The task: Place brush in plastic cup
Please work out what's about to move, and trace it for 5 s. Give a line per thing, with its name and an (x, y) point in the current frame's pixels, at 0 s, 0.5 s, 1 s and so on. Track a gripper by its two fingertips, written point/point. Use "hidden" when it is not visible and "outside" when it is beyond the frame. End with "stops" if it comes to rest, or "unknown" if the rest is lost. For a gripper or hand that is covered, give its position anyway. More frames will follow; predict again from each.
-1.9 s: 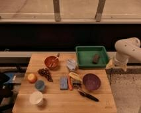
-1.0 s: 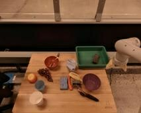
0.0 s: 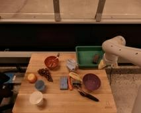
purple bowl: (92, 82) (92, 82) (92, 82) (92, 82) (92, 82) (92, 82) (92, 82) (92, 82) (92, 82) (94, 82) (97, 82)
robot's right gripper: (101, 68)/(118, 67) (91, 68)/(106, 64) (82, 71)/(95, 64) (80, 73)/(94, 65) (72, 79)/(84, 71) (71, 82)/(83, 74) (70, 85)/(81, 77) (70, 85)/(81, 77) (69, 87)/(80, 79) (70, 88)/(81, 81) (74, 90)/(86, 84)

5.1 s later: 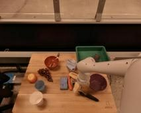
black-handled brush: (85, 91) (85, 91) (86, 91) (87, 89) (87, 87) (81, 81) (69, 75) (60, 74) (56, 74) (50, 75) (47, 79)
robot's right gripper: (75, 91)/(88, 85) (77, 93)/(89, 88) (79, 92)/(85, 89) (81, 90)/(82, 90) (83, 86)/(83, 86) (79, 80)/(79, 80) (66, 76)/(67, 75) (59, 75)/(60, 74) (57, 75)/(58, 75) (48, 78)/(48, 77) (46, 82)/(46, 81)

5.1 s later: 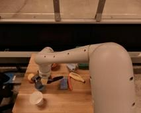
black-handled brush: (47, 79) (47, 80) (47, 80) (47, 80) (46, 80) (46, 80) (46, 80) (46, 81) (45, 83) (45, 85) (45, 86)
robot's right gripper: (46, 82)/(46, 81) (46, 82)/(46, 81) (45, 82)/(46, 81) (45, 83)/(46, 82) (45, 85)/(45, 80) (45, 85)/(45, 81) (45, 82)/(45, 82) (45, 83)/(45, 82) (45, 86)/(45, 85) (45, 88)/(45, 87) (45, 92)/(45, 84)

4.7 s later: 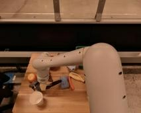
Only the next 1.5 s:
black-handled brush: (45, 86) (45, 86) (43, 84) (43, 83)
blue plastic cup: (38, 86) (38, 86) (34, 86) (33, 86)
robot's right gripper: (44, 89)/(44, 86) (44, 93)/(45, 82) (41, 91)/(41, 77) (39, 89)/(39, 76)

